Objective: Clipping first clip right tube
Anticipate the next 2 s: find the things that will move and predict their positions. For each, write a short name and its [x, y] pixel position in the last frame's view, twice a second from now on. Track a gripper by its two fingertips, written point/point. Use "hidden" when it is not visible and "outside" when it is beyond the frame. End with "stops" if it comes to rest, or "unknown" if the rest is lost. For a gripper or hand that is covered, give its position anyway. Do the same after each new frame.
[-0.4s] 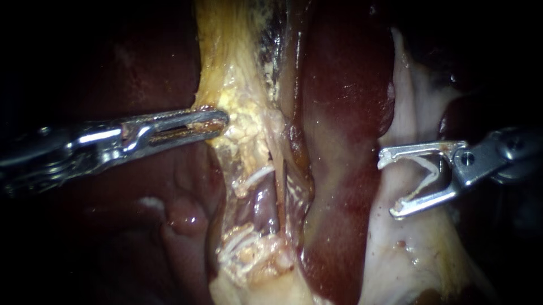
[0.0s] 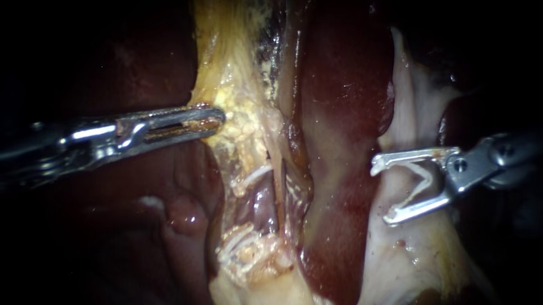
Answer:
white surgical clip: [405, 187] [343, 219] [305, 214] [292, 222] [278, 229]
yellowish gallbladder tissue: [247, 91] [234, 90] [229, 91] stops
left gripper: [224, 115]/[220, 125] [198, 111]/[192, 125] [195, 115]/[189, 129] stops
right gripper: [373, 158]/[386, 220] [316, 195]/[326, 252] [281, 190]/[288, 245] [267, 201]/[276, 251] [253, 213]/[263, 258]

